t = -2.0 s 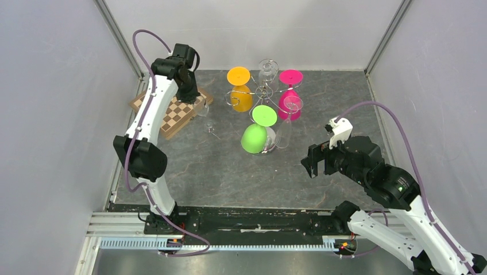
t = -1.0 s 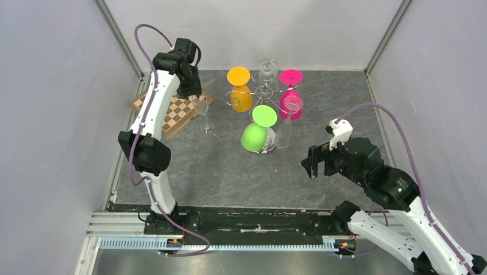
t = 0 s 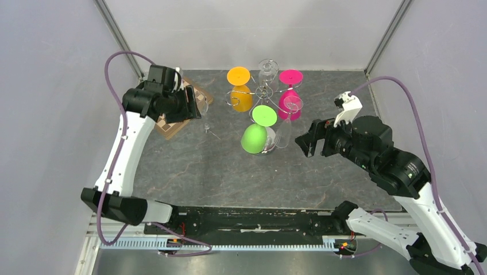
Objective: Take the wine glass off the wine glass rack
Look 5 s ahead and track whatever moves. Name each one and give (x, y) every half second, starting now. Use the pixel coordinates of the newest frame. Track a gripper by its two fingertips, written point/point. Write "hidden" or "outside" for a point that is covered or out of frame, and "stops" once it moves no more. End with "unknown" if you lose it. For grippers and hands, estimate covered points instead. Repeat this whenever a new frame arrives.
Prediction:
clear champagne flute: (288, 124) (288, 124) (288, 124) (288, 124) (288, 124) (288, 122) (292, 112) (293, 116) (291, 117) stops
robot's left gripper: (184, 119)/(199, 116) (197, 137)/(209, 135) (201, 143)/(213, 142) (205, 147)/(215, 146) (206, 151)/(216, 151) stops
robot's right gripper: (297, 138)/(319, 132) (294, 116)/(313, 116) (309, 89)/(326, 95) (304, 98)/(313, 104) (298, 99)/(302, 103) (299, 100)/(300, 102) (300, 99)/(300, 99) (299, 101)/(300, 101) (299, 104)/(299, 104) (292, 105)/(292, 105) (294, 99)/(294, 99)

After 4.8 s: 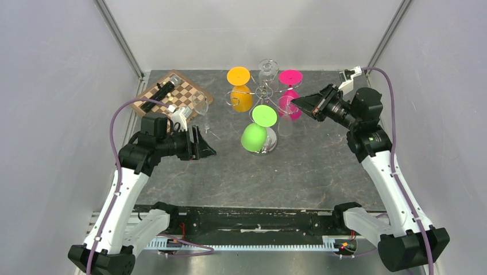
clear champagne flute: (287, 120) (289, 111) (292, 109) (294, 111) (299, 115) (303, 120) (302, 129) (291, 152) (281, 163) (264, 180) (248, 181)
robot's left gripper: (205, 153)/(215, 153) (205, 153)/(215, 153) (204, 154)/(214, 153) (204, 154)/(214, 153) (204, 154)/(214, 154) (205, 157)/(215, 157) (219, 168)/(227, 169) (236, 176)/(244, 175) (244, 179)/(250, 178) (243, 178)/(248, 176) (236, 182)/(240, 180)
robot's right gripper: (293, 101)/(293, 101) (296, 96)/(296, 96) (301, 92)/(302, 92) (306, 90)/(306, 90) (313, 95)/(313, 95) (313, 105)/(313, 105) (309, 123)/(309, 123) (293, 154)/(293, 154) (287, 170)/(287, 170) (273, 188)/(273, 188) (253, 198)/(253, 197)

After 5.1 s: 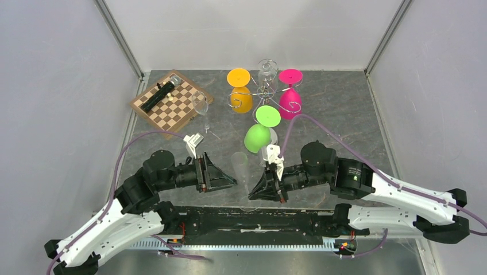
clear champagne flute: (243, 179) (234, 173) (229, 160) (226, 159) (226, 161) (227, 163) (226, 174) (222, 187) (218, 192) stops
robot's left gripper: (232, 184)/(237, 181) (227, 184)/(232, 181) (227, 185)/(232, 181) (230, 183)/(231, 182) (231, 182)/(231, 182) (230, 185)/(230, 185) (226, 201)/(226, 201) (217, 210)/(217, 210) (211, 215)/(211, 215) (208, 219)/(208, 219) (208, 219)/(208, 219)
robot's right gripper: (249, 196)/(249, 196) (236, 202)/(236, 202) (230, 194)/(230, 194) (225, 195)/(225, 195) (225, 196)/(225, 196) (235, 201)/(237, 186) (245, 190)/(249, 174) (246, 170)/(250, 157) (240, 174)/(241, 162) (237, 180)/(235, 170) (235, 181)/(234, 178)

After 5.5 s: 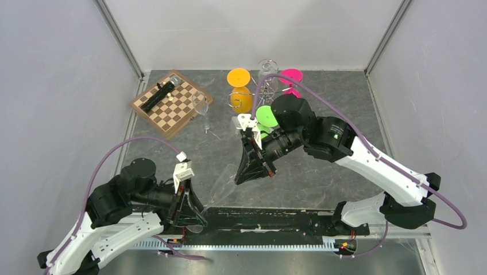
clear champagne flute: (217, 195) (233, 192) (266, 174) (312, 152) (333, 131) (337, 121) (340, 111) (343, 103) stops
robot's left gripper: (208, 214)/(208, 222) (209, 201)/(213, 215) (214, 191)/(220, 202) (218, 186)/(225, 197) (221, 186)/(226, 198) (226, 188)/(231, 199) (226, 189)/(231, 200) (226, 189)/(231, 200) (226, 189)/(231, 201) (226, 187)/(232, 198) (225, 181)/(233, 192)
robot's right gripper: (236, 181)/(235, 181) (251, 184)/(251, 183) (280, 165)/(280, 165) (314, 144)/(314, 143) (335, 125)/(335, 125) (341, 98)/(341, 98) (343, 92)/(343, 92) (342, 93)/(343, 93) (338, 86)/(349, 87) (340, 77)/(354, 79) (331, 80)/(346, 82)

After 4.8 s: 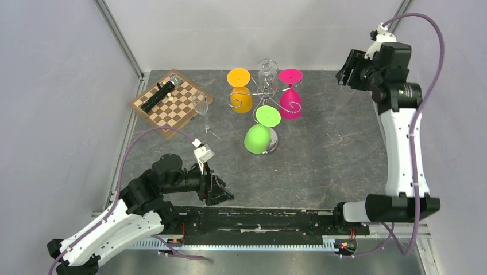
green wine glass: (262, 131) (262, 131) (262, 131) (262, 131) (262, 131) (260, 129) (260, 127) (262, 125) (260, 124) (256, 122) (256, 119)
robot's left gripper: (227, 185)/(234, 196) (223, 177)/(232, 187) (212, 166)/(223, 175) (205, 164)/(217, 172) (200, 165)/(213, 173) (198, 167)/(211, 174) (197, 167)/(210, 174) (197, 167)/(210, 174) (196, 167)/(210, 174) (194, 168)/(207, 175) (193, 168)/(206, 175)
robot's right gripper: (339, 75)/(354, 78) (320, 91)/(333, 92) (303, 119)/(310, 119) (290, 125)/(294, 127) (281, 122)/(284, 125) (275, 122)/(277, 125) (276, 119)/(276, 121) (275, 119)/(275, 119) (274, 120)/(274, 120) (267, 117)/(267, 117) (269, 114)/(269, 114)

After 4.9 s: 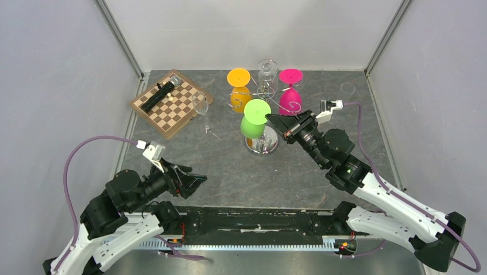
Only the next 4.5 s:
green wine glass: (255, 119) (260, 120) (265, 119) (274, 119) (278, 116) (277, 128) (275, 141) (268, 151) (259, 158) (252, 153)
robot's left gripper: (193, 168)/(206, 175) (193, 168)/(206, 175) (191, 168)/(204, 175) (190, 169)/(202, 176) (189, 169)/(201, 176) (192, 168)/(204, 174) (197, 166)/(209, 169) (202, 165)/(213, 164) (208, 166)/(217, 162) (222, 170)/(229, 163)
robot's right gripper: (268, 114)/(268, 114) (273, 111)/(273, 111) (281, 109)/(281, 109) (283, 107)/(283, 107) (290, 109)/(290, 109) (298, 119)/(298, 119) (295, 136)/(295, 136) (273, 153)/(273, 153) (266, 161)/(266, 161) (260, 163)/(260, 163)

